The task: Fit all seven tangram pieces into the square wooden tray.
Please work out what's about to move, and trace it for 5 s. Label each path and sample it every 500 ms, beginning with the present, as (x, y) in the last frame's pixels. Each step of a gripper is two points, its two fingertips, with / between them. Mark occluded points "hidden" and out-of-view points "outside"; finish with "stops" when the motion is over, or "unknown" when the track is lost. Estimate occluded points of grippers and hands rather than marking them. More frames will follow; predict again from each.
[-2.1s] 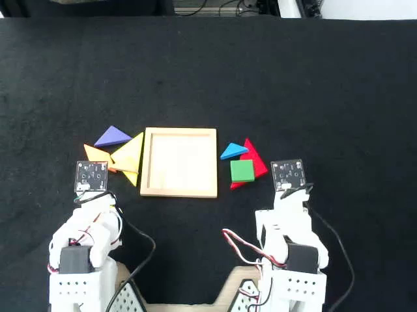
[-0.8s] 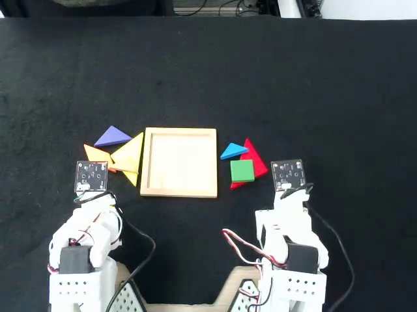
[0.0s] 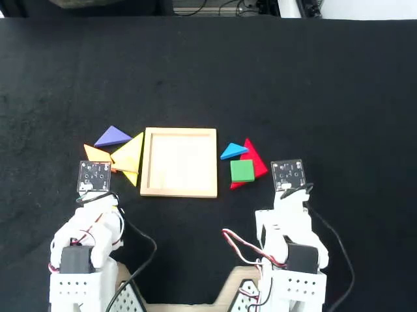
green square: (242, 171) (242, 171) (242, 171) (242, 171) (242, 171) (242, 171) (241, 171) (236, 170) (231, 170) (228, 169) (227, 168)
small tan triangle: (127, 165) (127, 165) (127, 165) (127, 165) (127, 165) (126, 165) (123, 166) (122, 168) (121, 170) stops
left gripper: (98, 203)/(105, 204) (98, 197)/(104, 198) (97, 191)/(104, 192) (97, 182)/(103, 183) (103, 166)/(110, 166) (112, 161)/(118, 160) (111, 163)/(117, 162) stops
right gripper: (278, 201)/(285, 201) (277, 185)/(286, 184) (275, 169)/(288, 167) (272, 155)/(287, 153) (266, 141)/(279, 138) (263, 133)/(272, 131) (258, 149)/(266, 147) (254, 154)/(261, 151) (249, 158)/(256, 156) (243, 160)/(250, 158) (236, 158)/(243, 155)

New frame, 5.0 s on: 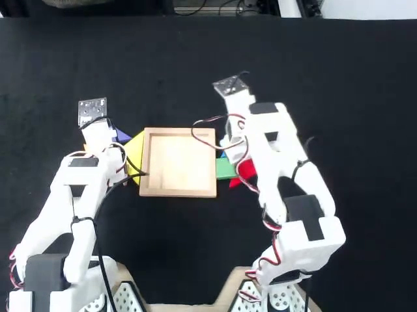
large red triangle: (247, 166) (246, 166) (247, 166) (253, 166) (260, 165) (266, 163) (267, 162) (266, 161) (266, 160) stops
green square: (227, 168) (226, 170) (228, 177) (230, 189) stops
right gripper: (236, 158)/(243, 155) (227, 160)/(235, 157) (224, 164)/(231, 161) (235, 169)/(242, 165) (244, 166)/(252, 163) (254, 164)/(262, 160) (256, 165)/(269, 158) (257, 166)/(274, 156) (258, 165)/(276, 155) (259, 164)/(276, 154) (261, 163)/(276, 153)

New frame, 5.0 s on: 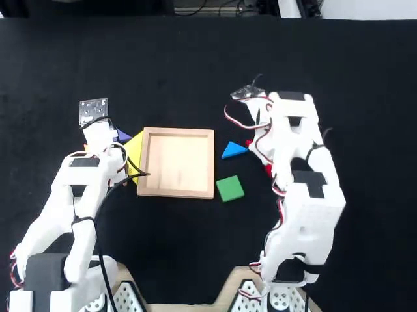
large red triangle: (266, 157) (252, 149) (238, 141) (222, 136) (199, 149) (175, 162) (172, 167) (173, 169) (174, 172) (174, 173) (172, 180)
left gripper: (109, 164)/(116, 164) (109, 164)/(116, 164) (109, 164)/(116, 164) (107, 165)/(114, 164) (101, 166)/(107, 164) (94, 167)/(100, 164) stops
right gripper: (261, 163)/(276, 153) (247, 156)/(262, 144) (233, 149)/(248, 136) (218, 146)/(232, 131) (197, 159)/(207, 141) (177, 172)/(182, 152) (173, 168)/(178, 151) (174, 161)/(181, 148) (175, 154)/(182, 146) (174, 155)/(180, 148) (172, 161)/(178, 155)

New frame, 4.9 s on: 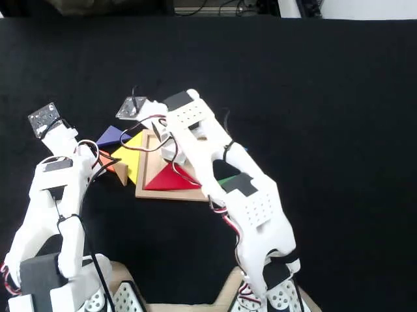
square wooden tray: (175, 165) (175, 165) (175, 165) (175, 165) (175, 165) (175, 165) (175, 165) (175, 165) (173, 167) (186, 165) (191, 164)
large red triangle: (172, 180) (172, 180) (172, 180) (173, 181) (173, 181) (173, 181) (173, 181) (173, 181) (171, 183) (185, 181) (190, 180)
green square: (230, 189) (230, 189) (230, 189) (230, 189) (230, 189) (230, 189) (230, 189) (230, 189) (230, 189) (237, 188) (241, 187)
small blue triangle: (233, 150) (233, 150) (233, 150) (233, 150) (233, 150) (233, 150) (233, 150) hidden hidden (237, 152) (244, 150)
left gripper: (93, 167)/(98, 164) (93, 167)/(98, 164) (93, 167)/(98, 164) (93, 167)/(98, 164) (94, 167)/(99, 164) (91, 157)/(98, 156) (88, 167)/(94, 165) stops
right gripper: (173, 162)/(179, 156) (169, 155)/(175, 149) (170, 160)/(176, 153) (168, 153)/(174, 147) (206, 103)/(212, 99) (238, 119)/(246, 116) (218, 134)/(225, 131) (205, 146)/(212, 144) (203, 149)/(210, 146) (216, 146)/(222, 144) (220, 131)/(226, 129)

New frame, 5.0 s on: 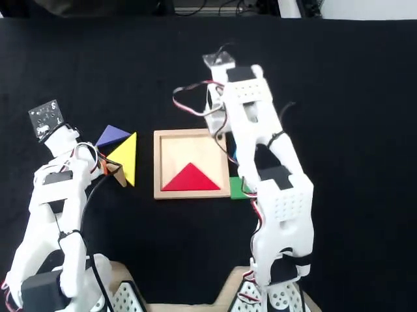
large yellow triangle: (126, 158) (126, 158) (126, 158) (125, 158) (125, 160) (121, 163) (115, 164) stops
orange parallelogram: (96, 159) (96, 159) (96, 159) (96, 159) hidden hidden hidden hidden hidden (83, 162) (83, 162)
small tan triangle: (117, 173) (117, 173) (117, 173) (117, 174) (117, 176) (114, 182) (106, 187) stops
left gripper: (88, 169)/(94, 166) (100, 160)/(106, 158) (103, 157)/(109, 156) (105, 157)/(111, 156) (110, 159)/(116, 159) (109, 162)/(115, 162) (104, 163)/(111, 163) (113, 157)/(120, 157) (100, 158)/(106, 159) (86, 160)/(93, 160) (86, 159)/(92, 159)
right gripper: (220, 131)/(226, 129) (245, 107)/(252, 105) (254, 131)/(262, 129) (257, 152)/(265, 152) stops

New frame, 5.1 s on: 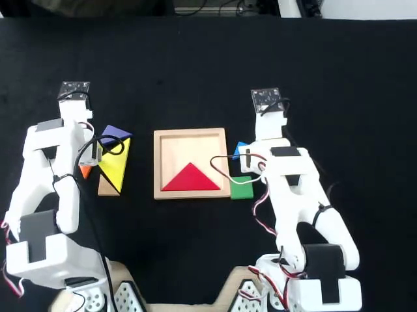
large yellow triangle: (116, 163) (116, 163) (116, 163) (116, 163) (116, 163) (117, 162) (117, 160) (117, 160) (119, 160) (122, 159) (124, 159)
orange parallelogram: (83, 162) (73, 162) hidden hidden hidden hidden hidden hidden hidden hidden (73, 162)
left gripper: (87, 158)/(94, 158) (76, 161)/(83, 161) (95, 151)/(106, 152) (93, 153)/(115, 157) (94, 161)/(129, 167) (96, 161)/(128, 170) (99, 158)/(128, 169) (89, 151)/(114, 162) (93, 153)/(117, 164) (101, 158)/(126, 170) (106, 161)/(131, 174)

